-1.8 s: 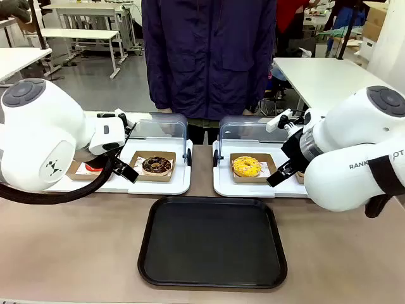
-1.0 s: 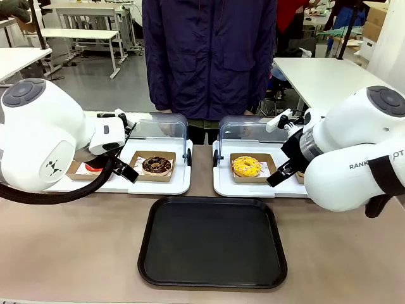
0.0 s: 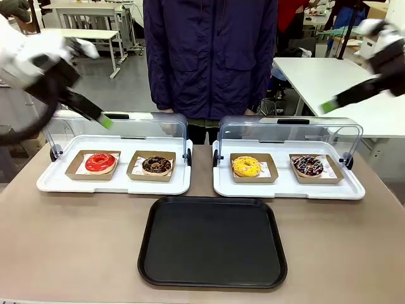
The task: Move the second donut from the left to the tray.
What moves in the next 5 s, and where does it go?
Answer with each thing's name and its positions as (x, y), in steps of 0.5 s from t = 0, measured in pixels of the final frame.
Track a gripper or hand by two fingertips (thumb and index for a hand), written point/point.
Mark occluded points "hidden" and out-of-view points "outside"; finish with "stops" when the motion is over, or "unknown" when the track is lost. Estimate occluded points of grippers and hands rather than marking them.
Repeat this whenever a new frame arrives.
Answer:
robot's left gripper: (113, 129)/(97, 120) (37, 110)/(37, 103) (24, 115)/(28, 108) (26, 116)/(29, 108) stops
robot's right gripper: (335, 107)/(315, 112) outside/(397, 108) outside outside/(404, 116) stops

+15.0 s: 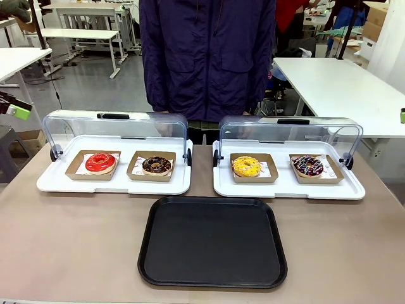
hand on the left: (170, 132)/(166, 136) (170, 132)/(166, 136) (171, 132)/(167, 136) (171, 132)/(168, 136) (172, 132)/(168, 136) (173, 132)/(169, 136) (173, 132)/(169, 136) (173, 132)/(169, 136) (173, 132)/(170, 136) (167, 116)/(164, 125) (160, 96)/(158, 113)

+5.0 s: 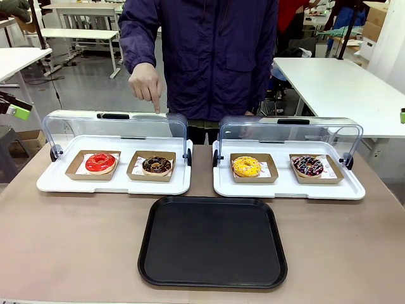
hand on the right: (242, 133)/(245, 137) (236, 131)/(239, 136) (230, 129)/(233, 134) (223, 127)/(227, 132) (241, 130)/(245, 135) (252, 131)/(255, 136) (251, 129)/(254, 134) stops
robot's left gripper: (27, 116)/(30, 108) (27, 116)/(30, 108) (27, 116)/(30, 108) (27, 116)/(30, 108) (27, 114)/(32, 103) (63, 114)/(73, 98) (102, 149)/(112, 130) (116, 163)/(123, 143) (117, 163)/(124, 142) (126, 170)/(132, 149) (132, 178)/(138, 157)

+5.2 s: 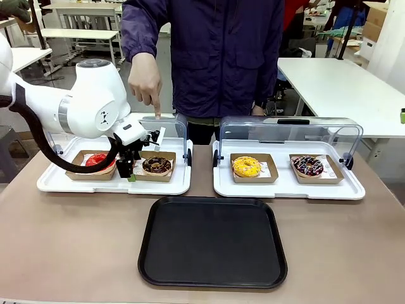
chocolate sprinkle donut in cardboard box: (153, 166) (153, 166) (153, 166) (154, 165) (154, 164) (154, 163) (154, 160) (153, 150) (160, 167) (167, 181) (172, 187)
hand on the left: (159, 99)/(158, 118) (159, 99)/(158, 118) (159, 99)/(158, 118) (159, 99)/(158, 118) (163, 107)/(162, 123) (170, 120)/(167, 129) (176, 131)/(173, 135) stops
robot's left gripper: (132, 179)/(138, 159) (133, 182)/(140, 162) (135, 182)/(138, 171) (136, 179)/(138, 173) (136, 177)/(136, 177) (136, 177)/(136, 176) (136, 172)/(136, 172) (133, 165)/(133, 165) (137, 181)/(137, 180) (144, 200)/(144, 199) (146, 203)/(146, 202)

